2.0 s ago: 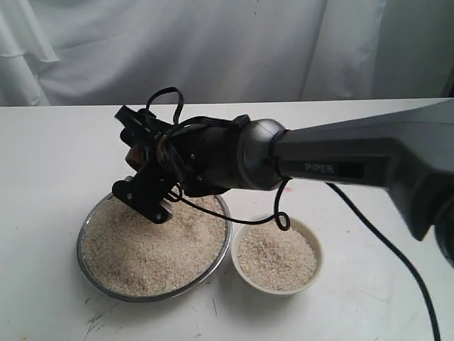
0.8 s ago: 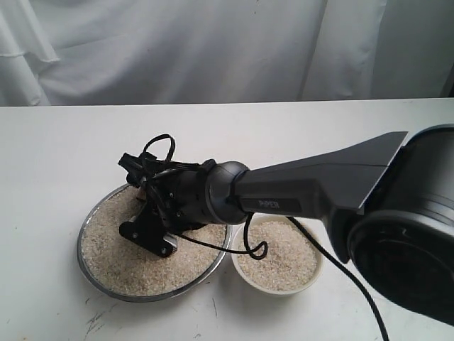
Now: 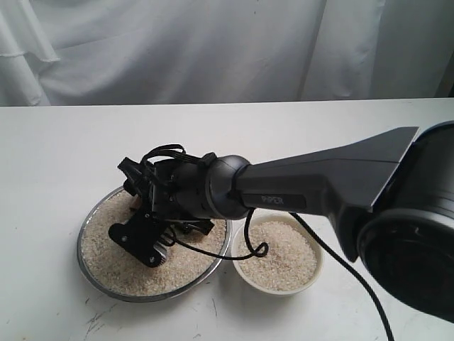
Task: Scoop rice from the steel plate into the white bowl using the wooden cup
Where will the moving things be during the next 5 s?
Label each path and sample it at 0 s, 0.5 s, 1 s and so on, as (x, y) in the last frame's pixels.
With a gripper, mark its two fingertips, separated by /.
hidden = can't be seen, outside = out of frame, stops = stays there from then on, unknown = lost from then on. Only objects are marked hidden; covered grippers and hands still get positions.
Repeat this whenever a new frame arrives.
wooden cup: (151, 205) hidden hidden hidden (154, 178) (170, 140) (213, 125) (251, 150) (276, 174) (299, 197) (300, 199)
robot's right gripper: (161, 185)/(127, 160) (156, 195)/(123, 167) (155, 201)/(127, 170) (150, 207)/(130, 169) (145, 186)/(138, 144) (146, 142)/(157, 96) (187, 132)/(211, 83) (227, 163)/(246, 112) (246, 164)/(267, 115) (285, 195)/(288, 143) (294, 191)/(289, 139)

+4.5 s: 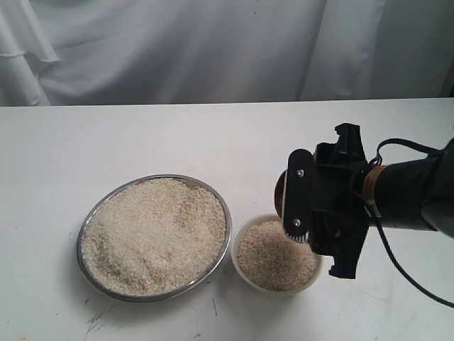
wooden cup: (299, 197) (300, 199) (300, 202) (300, 204) (303, 204) (302, 203) (297, 201) (296, 197) (295, 190) (295, 182) (297, 179)
robot's right gripper: (285, 195)/(288, 143) (294, 191)/(289, 139) (293, 196)/(279, 147) (291, 197)/(274, 150) (297, 193)/(276, 148) (301, 196)/(275, 155) (296, 190)/(265, 152) (302, 179)/(268, 144) (298, 170)/(261, 137) (297, 158)/(257, 129) (294, 150)/(249, 127)

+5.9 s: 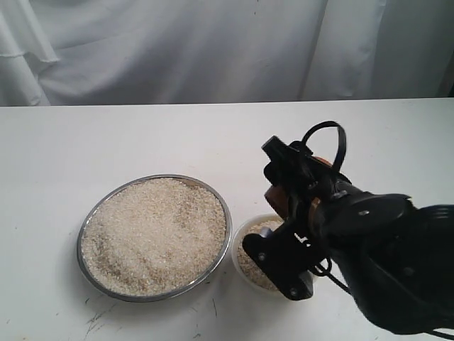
wooden cup: (298, 188) (304, 166) (397, 82) (336, 105) (319, 158) (303, 164) stops
robot's right gripper: (300, 174)/(267, 132) (275, 166)/(301, 113) (332, 69)/(383, 50) (286, 94)/(322, 74) (263, 150)/(288, 130) (257, 149)/(279, 128) (256, 141)/(285, 125) (256, 132)/(283, 113) (284, 47)/(300, 41) outside outside

